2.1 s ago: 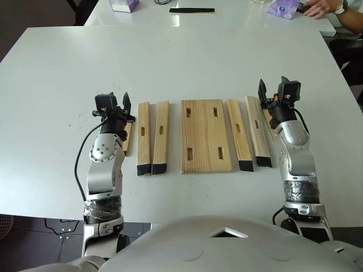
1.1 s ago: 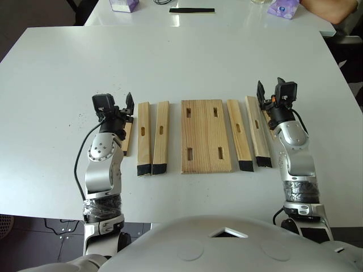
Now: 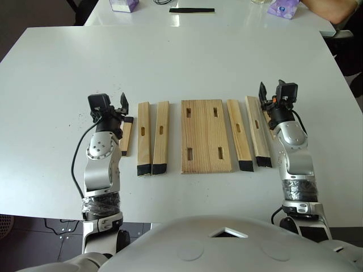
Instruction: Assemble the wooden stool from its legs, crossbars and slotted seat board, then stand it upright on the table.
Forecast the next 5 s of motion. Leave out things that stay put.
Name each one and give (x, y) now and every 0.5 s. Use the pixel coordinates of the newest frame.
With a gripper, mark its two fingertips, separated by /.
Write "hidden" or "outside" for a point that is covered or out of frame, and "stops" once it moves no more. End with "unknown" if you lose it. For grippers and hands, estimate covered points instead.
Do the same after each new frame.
short wooden crossbar with black ends: (126, 137) (126, 137) (126, 137) (122, 121) (126, 48) (175, 39) (227, 65) (234, 90) (236, 94) (273, 93) (269, 114)
left gripper: (103, 94)/(123, 92) (108, 116)/(128, 116) (114, 137)/(133, 140) (113, 128)/(126, 128) (117, 60)/(132, 62) (159, 57)/(174, 64) (203, 81)/(214, 95) (215, 100)/(223, 116) (201, 88)/(213, 105) (187, 89)/(200, 101) (183, 91)/(197, 102)
right gripper: (261, 82)/(279, 80) (264, 86)/(282, 85) (267, 91)/(285, 90) (267, 85)/(285, 84) (268, 52)/(285, 48) (248, 54)/(254, 40) (234, 77)/(226, 52) (227, 96)/(222, 78) (229, 99)/(227, 84) (266, 97)/(268, 86) (262, 119)/(263, 108)

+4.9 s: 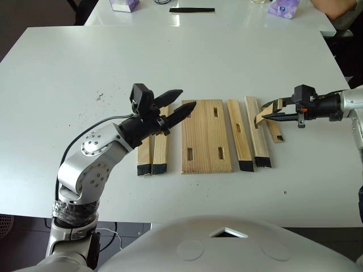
short wooden crossbar with black ends: (268, 112) (269, 121) (264, 112) (264, 122) (264, 133) (264, 130) (264, 130) (264, 130) (266, 144) stops
pale wooden leg with black tip: (258, 132) (259, 135) (253, 129) (253, 139) (254, 150) (252, 147) (252, 147) (252, 147) (253, 154) (254, 154) (256, 151)
left gripper: (183, 91)/(197, 102) (181, 91)/(196, 101) (188, 96)/(201, 108) (190, 98)/(203, 109) (191, 100)/(205, 110) (189, 100)/(202, 110) (186, 98)/(200, 108) (185, 98)/(199, 108) (185, 98)/(199, 107) (184, 100)/(197, 109) (183, 104)/(196, 113)
right gripper: (262, 117)/(263, 107) (263, 126)/(264, 115) (258, 116)/(258, 106) (256, 131)/(258, 118) (254, 146)/(258, 131) (252, 147)/(258, 129) (261, 115)/(264, 96) (267, 73)/(267, 54) (246, 94)/(248, 78) (243, 164)/(239, 143) (250, 186)/(245, 165)

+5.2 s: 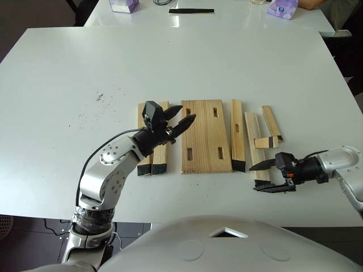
short wooden crossbar with black ends: (265, 142) (277, 130) (279, 129) (280, 128) (280, 128) (280, 115) (281, 86) (282, 56) (275, 42) (258, 50) (228, 36)
pale wooden leg with black tip: (257, 149) (265, 139) (265, 140) (264, 140) (265, 140) (257, 131) (237, 110) (217, 88) (203, 79) (196, 88) (178, 79)
wooden leg with black tip: (237, 135) (240, 135) (240, 135) (240, 135) (240, 135) (239, 136) (235, 136) (232, 137) stops
left gripper: (183, 106)/(196, 114) (183, 110)/(196, 118) (178, 112)/(192, 119) (175, 113)/(189, 120) (174, 113)/(188, 120) (176, 108)/(192, 116) (181, 95)/(200, 106) (186, 83)/(208, 95) (191, 76)/(211, 90) (193, 78)/(206, 92) (180, 64)/(187, 76)
right gripper: (253, 189)/(249, 169) (268, 175)/(265, 157) (274, 167)/(278, 147) (273, 163)/(283, 144) (268, 162)/(281, 148) (269, 156)/(280, 143) (267, 142)/(275, 126) (265, 129)/(269, 108) (259, 121)/(261, 98) (250, 123)/(248, 101) (253, 109)/(250, 90)

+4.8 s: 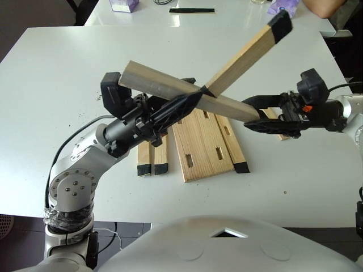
short wooden crossbar with black ends: (247, 56) (223, 54) (221, 109) (199, 141) (197, 133) (207, 134) (210, 135) (211, 128) (211, 124) stops
pale wooden leg with black tip: (192, 94) (171, 87) (168, 121) (159, 145) (159, 138) (170, 134) (174, 130) (177, 124) (178, 121) stops
wooden leg with black tip: (230, 138) (230, 138) (230, 138) (231, 138) (232, 137) (237, 137) stops
slotted wooden seat board: (200, 141) (200, 141) (200, 140) (201, 140) (199, 134) (205, 131) (206, 131) (206, 125) (205, 121) stops
left gripper: (195, 79)/(203, 93) (175, 73)/(182, 87) (177, 109)/(182, 127) (168, 135)/(172, 154) (167, 128)/(172, 146) (178, 126)/(183, 145) (184, 122)/(186, 141) (176, 115)/(180, 134) (147, 119)/(157, 135) (140, 134)/(154, 143) (137, 143)/(150, 150)
right gripper: (244, 125)/(241, 102) (264, 95)/(263, 77) (274, 89)/(276, 72) (268, 98)/(275, 84) (264, 100)/(270, 86) (259, 101)/(265, 87) (254, 104)/(259, 89) (252, 105)/(257, 91) (254, 109)/(260, 94) (257, 109)/(264, 97) (255, 110)/(263, 98)

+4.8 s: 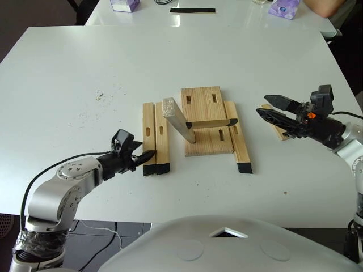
wooden leg with black tip: (149, 139) (139, 138) (130, 128) (137, 87) (184, 51) (227, 42) (233, 50) (234, 54) (246, 22) (252, 38) (255, 68)
left gripper: (142, 143)/(156, 151) (129, 142)/(142, 150) (118, 136)/(130, 142) (121, 104)/(134, 111) (152, 71)/(170, 97) (178, 62)/(196, 99) (181, 69)/(198, 104) (188, 67)/(200, 104) outside outside (158, 131)/(166, 151)
right gripper: (256, 109)/(264, 97) (255, 111)/(263, 99) (258, 105)/(267, 93) (274, 75)/(281, 60) (265, 71)/(261, 33) (242, 75)/(224, 13) (215, 76)/(203, 34) (211, 78)/(203, 43) (240, 27)/(233, 9) (243, 44)/(241, 30) (238, 81)/(242, 67)

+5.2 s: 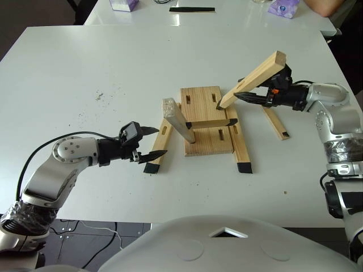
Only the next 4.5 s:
short wooden crossbar with black ends: (211, 124) (211, 124) (211, 124) (211, 124) (211, 124) (211, 124) (207, 130) (204, 136) (202, 137) (200, 139)
pale wooden leg with black tip: (178, 121) (178, 121) (178, 121) (178, 121) (178, 121) (178, 121) (172, 124) (167, 127) (165, 128) (163, 128)
slotted wooden seat board: (205, 121) (205, 121) (205, 121) (205, 121) (205, 121) (205, 121) (205, 126) (204, 130) (204, 132) (203, 133)
wooden leg with black tip: (252, 80) (253, 94) (251, 74) (240, 63) (244, 63) (235, 61) (237, 65) (246, 78) (260, 101) (273, 123)
left gripper: (159, 130)/(167, 151) (166, 136)/(173, 158) (167, 139)/(174, 161) (172, 137)/(178, 160) (169, 136)/(176, 158) (168, 135)/(174, 156) (168, 136)/(173, 158) (165, 137)/(171, 159) (159, 137)/(166, 159) (153, 138)/(161, 158)
right gripper: (234, 94)/(238, 80) (234, 110)/(237, 94) (233, 88)/(238, 74) (226, 74)/(232, 62) (230, 73)/(237, 61) (221, 71)/(227, 60) (222, 77)/(228, 66) (229, 91)/(234, 79) (238, 115)/(241, 100) (246, 139)/(248, 122)

